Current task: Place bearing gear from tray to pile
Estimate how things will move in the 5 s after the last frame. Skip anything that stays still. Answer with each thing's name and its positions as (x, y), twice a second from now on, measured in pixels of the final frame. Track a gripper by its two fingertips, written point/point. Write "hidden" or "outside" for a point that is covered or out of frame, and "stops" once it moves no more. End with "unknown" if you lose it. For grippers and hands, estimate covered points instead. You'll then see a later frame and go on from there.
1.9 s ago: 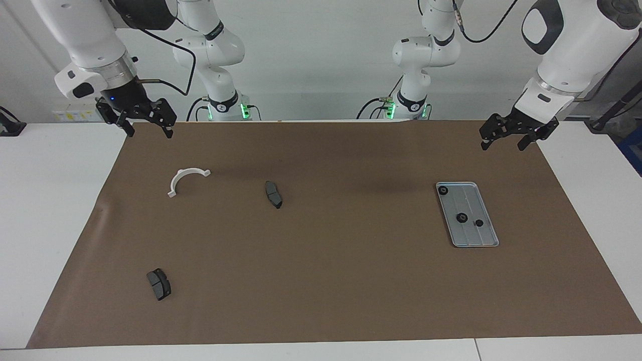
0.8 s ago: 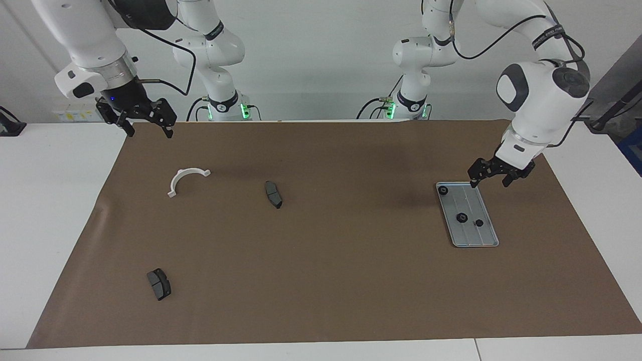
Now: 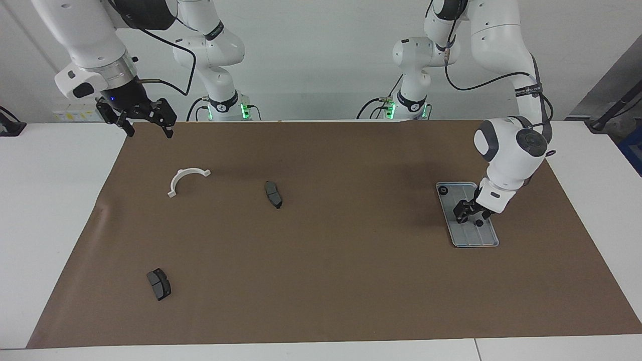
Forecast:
black bearing gear: (461, 218) (461, 218) (461, 218) (462, 218) (466, 218) (434, 220) (365, 210) (333, 205) (320, 205) stops
robot's left gripper: (460, 221)/(484, 218) (460, 222)/(477, 218) (458, 221)/(472, 217) (458, 221)/(467, 217) (461, 221)/(470, 218) (444, 225)/(454, 223) (354, 213)/(365, 212) (315, 202)/(325, 202) (308, 202)/(335, 203) (399, 224)/(425, 215) (456, 223)/(481, 217)
robot's right gripper: (133, 134)/(169, 135) (133, 134)/(169, 135) (133, 134)/(169, 135) (133, 134)/(169, 135) (133, 134)/(169, 135) (133, 134)/(169, 135) (133, 134)/(169, 135) (133, 134)/(169, 135) (134, 134)/(170, 136) (193, 149)/(228, 149) (267, 181)/(298, 181)

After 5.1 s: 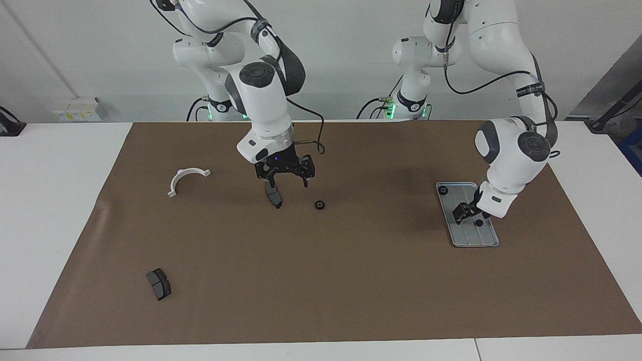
black bearing gear: (320, 205) (320, 205) (320, 205) (320, 205) (320, 205) (320, 205) (320, 205) (317, 206) (276, 211) (212, 224) (182, 233)
small black bearing gear: (478, 223) (478, 223) (478, 223) (478, 223) (479, 223) (479, 225) (447, 229) (438, 228) (398, 224) (346, 215) (322, 216)
robot's left gripper: (459, 223)/(484, 217) (469, 223)/(487, 219) (470, 223)/(483, 220) (472, 223)/(480, 221) (473, 223)/(479, 221) (478, 224)/(484, 223) (443, 227)/(450, 226) (437, 227)/(443, 226) (395, 222)/(402, 222) (341, 212)/(347, 212) (314, 206)/(329, 207)
robot's right gripper: (273, 185)/(303, 185) (294, 200)/(322, 199) (305, 205)/(331, 204) (310, 206)/(326, 206) (311, 206)/(326, 206) (314, 205)/(328, 204) (314, 205)/(327, 204) (315, 206)/(324, 206) (273, 208)/(284, 209) (204, 221)/(215, 221) (176, 231)/(187, 230)

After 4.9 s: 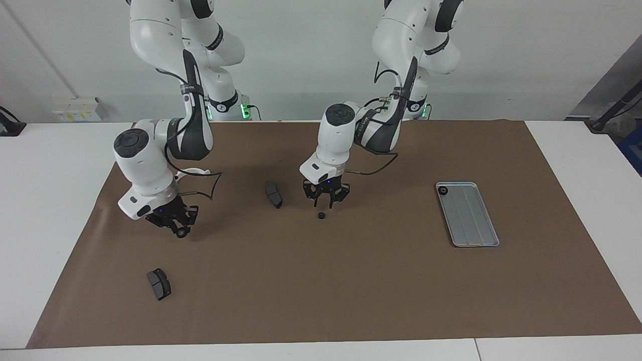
small black bearing gear: (322, 216) (322, 216) (322, 216) (322, 216) (322, 216) (322, 216) (322, 216) (322, 216) (322, 216) (312, 220) (253, 233)
robot's left gripper: (316, 206)/(328, 207) (342, 219)/(370, 218) (434, 222)/(462, 218) (442, 202)/(469, 202) (447, 191)/(470, 190) (454, 197)/(471, 188) (440, 200)/(451, 190) (437, 197)/(445, 187) (442, 197)/(448, 187) stops
robot's right gripper: (176, 231)/(187, 230) (177, 229)/(188, 228) (170, 231)/(192, 229) (188, 222)/(219, 221) (260, 207)/(290, 206) (300, 211)/(328, 212) (313, 214)/(334, 215) (316, 216)/(329, 217) (318, 217)/(326, 217) (311, 220)/(318, 220) (244, 232)/(252, 233)

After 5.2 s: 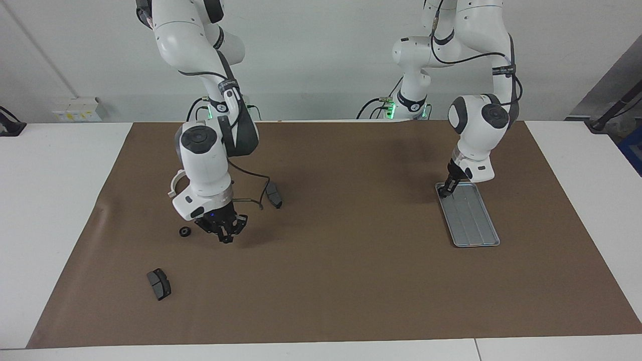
small black bearing gear: (227, 240) (215, 251) stops
black bearing gear: (443, 192) (446, 196) (422, 209) (356, 202) (334, 204) (324, 207) stops
robot's left gripper: (444, 196)/(447, 190) (448, 200)/(450, 194) (424, 214)/(429, 208) (353, 205)/(362, 202) (319, 208)/(329, 206) (322, 211)/(346, 208) (421, 205)/(448, 201) (481, 176)/(512, 174) (482, 165)/(515, 163) (482, 165)/(515, 163) (489, 165)/(522, 163)
robot's right gripper: (221, 240)/(229, 240) (211, 251)/(219, 251) (206, 253)/(216, 253) (188, 240)/(220, 240) (203, 230)/(236, 229) (237, 220)/(268, 218) (276, 205)/(306, 204) (307, 207)/(334, 207) (309, 209)/(335, 209) (310, 209)/(333, 209) (317, 210)/(326, 210)

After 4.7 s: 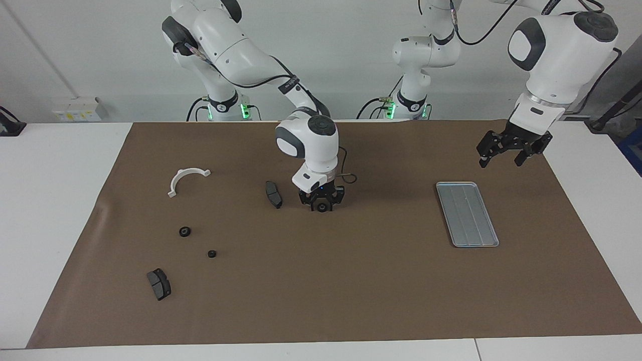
black bearing gear: (322, 208) (322, 208) (307, 208) (248, 208) (215, 210) stops
robot's right gripper: (313, 210)/(329, 210) (317, 212)/(327, 212) (278, 209)/(289, 210) (207, 211)/(219, 211) (203, 213)/(213, 212) (202, 211)/(219, 210) (175, 210)/(206, 209) (132, 179)/(167, 182) (110, 139)/(147, 143) (116, 139)/(152, 143) (116, 138)/(152, 142)

